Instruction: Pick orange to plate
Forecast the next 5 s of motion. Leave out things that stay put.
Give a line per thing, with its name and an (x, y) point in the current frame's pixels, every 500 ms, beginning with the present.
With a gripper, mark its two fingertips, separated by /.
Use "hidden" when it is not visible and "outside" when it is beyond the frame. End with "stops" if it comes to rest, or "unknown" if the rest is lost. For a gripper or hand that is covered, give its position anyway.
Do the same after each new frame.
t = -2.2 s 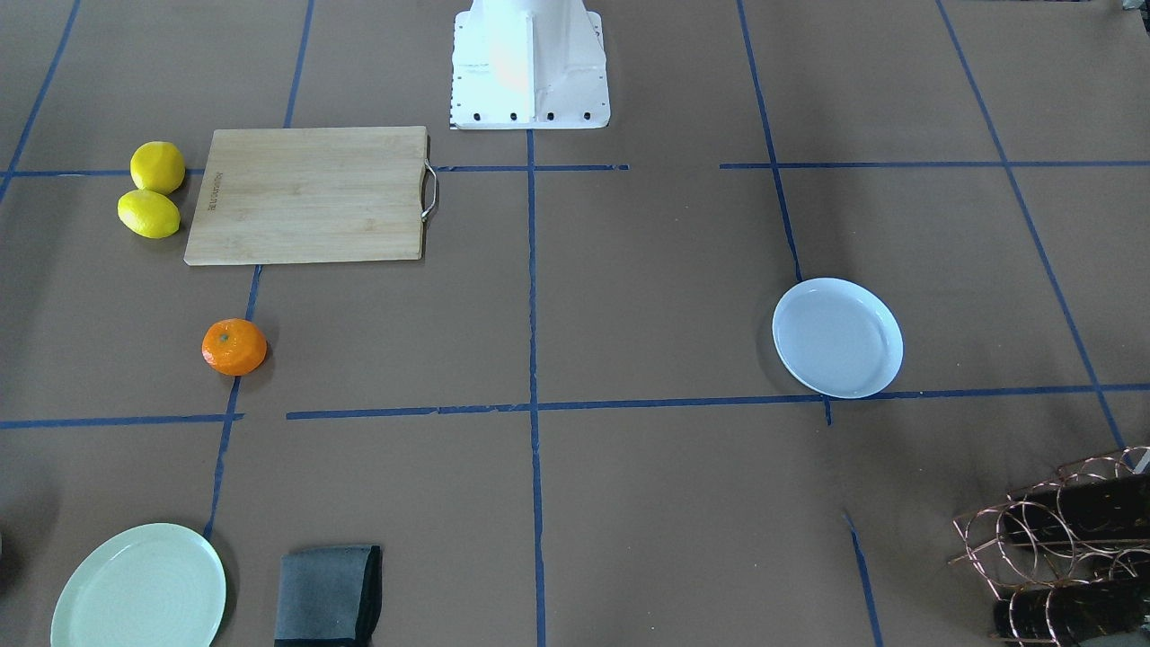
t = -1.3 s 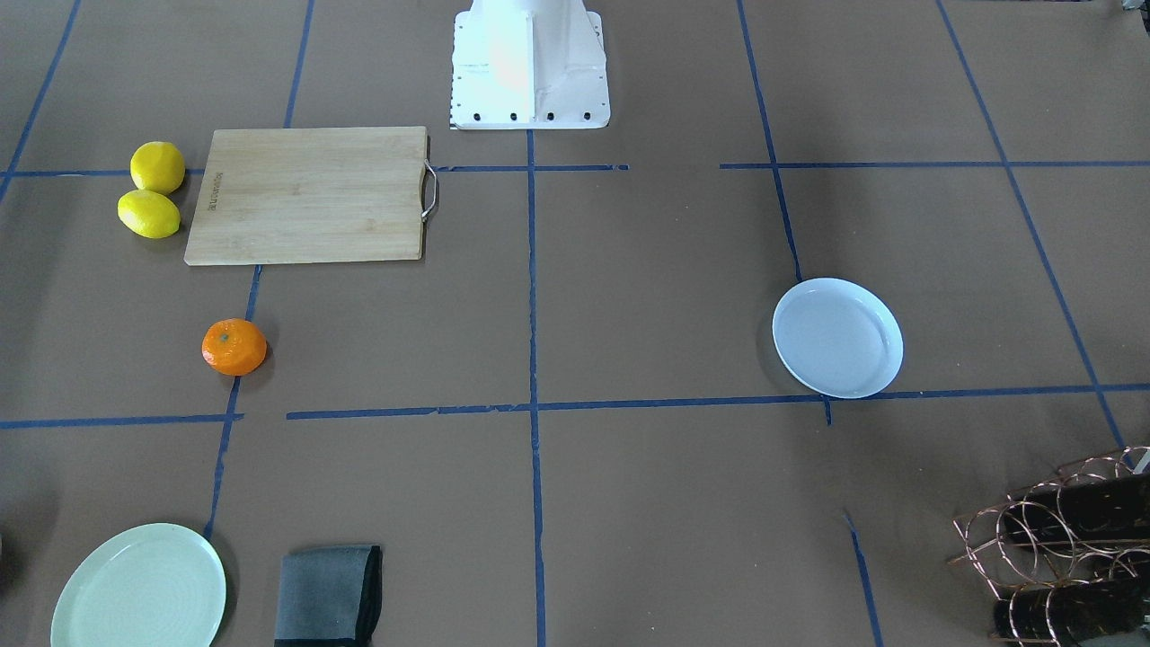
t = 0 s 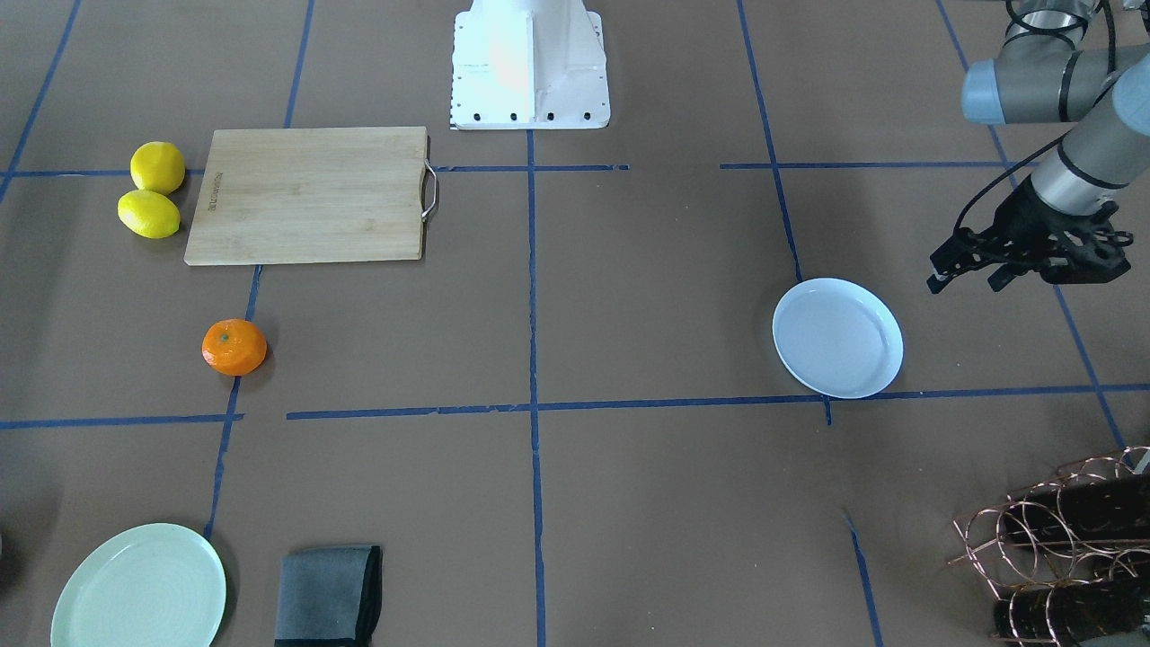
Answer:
pale blue plate: (837, 338) (837, 338) (837, 338) (837, 338) (837, 338) (837, 338) (834, 339) (811, 343) (750, 347) (675, 348) (570, 342)
robot's left gripper: (987, 288)/(930, 289) (949, 321)/(894, 324) (934, 330)/(884, 333) (918, 329)/(872, 331) (911, 330)/(874, 332) (899, 331)/(880, 332) (886, 332)/(885, 332) (891, 329)/(889, 329) (859, 335)/(858, 335) (715, 316)/(714, 316) (604, 304)/(603, 304)

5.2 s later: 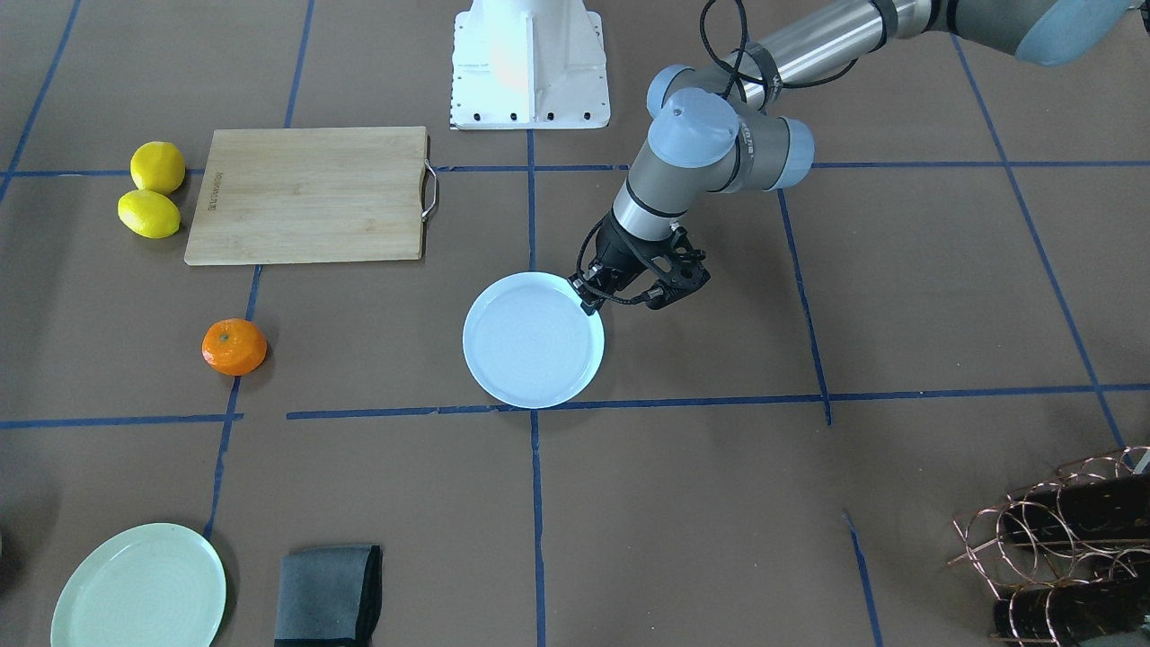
orange: (234, 347) (234, 347) (234, 347) (234, 347) (234, 347) (234, 347) (234, 347) (234, 347) (235, 347) (253, 344) (308, 334)
robot's left gripper: (590, 308)/(589, 309) (590, 311)/(587, 312) (628, 305)/(587, 318) (680, 283)/(621, 297) (751, 264)/(685, 276) (822, 255)/(750, 267) (829, 254)/(756, 266) stops
robot's right gripper: outside outside outside outside (128, 329)/(54, 336) (229, 325)/(161, 333) (260, 339)/(192, 348) (262, 346)/(195, 353) (274, 347)/(208, 355) (273, 349)/(208, 357) (275, 354)/(223, 361)

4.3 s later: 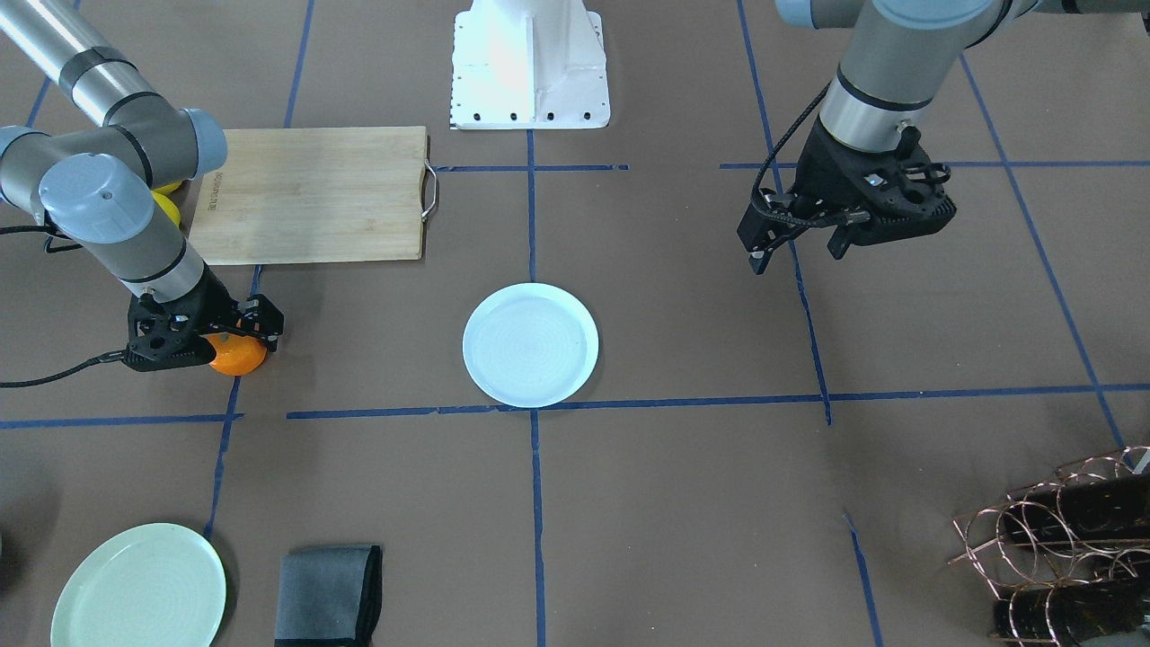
orange: (235, 347) (290, 338) (344, 328) (398, 319) (491, 318) (517, 322) (524, 327) stops
robot's left gripper: (829, 256)/(757, 268) (829, 256)/(757, 268) (852, 255)/(777, 262) (928, 262)/(849, 264) (1057, 256)/(969, 253) (1111, 251)/(1020, 246) (1113, 250)/(1023, 245) (1115, 249)/(1025, 244) outside/(1063, 234) outside outside
robot's right gripper: (273, 349)/(207, 357) (271, 352)/(218, 359) (310, 347)/(255, 354) (424, 323)/(368, 325) (528, 327)/(475, 326) (549, 336)/(499, 336) (557, 340)/(507, 340) (569, 341)/(504, 342) (521, 332)/(449, 336) (340, 305)/(255, 318) (139, 301)/(46, 322)

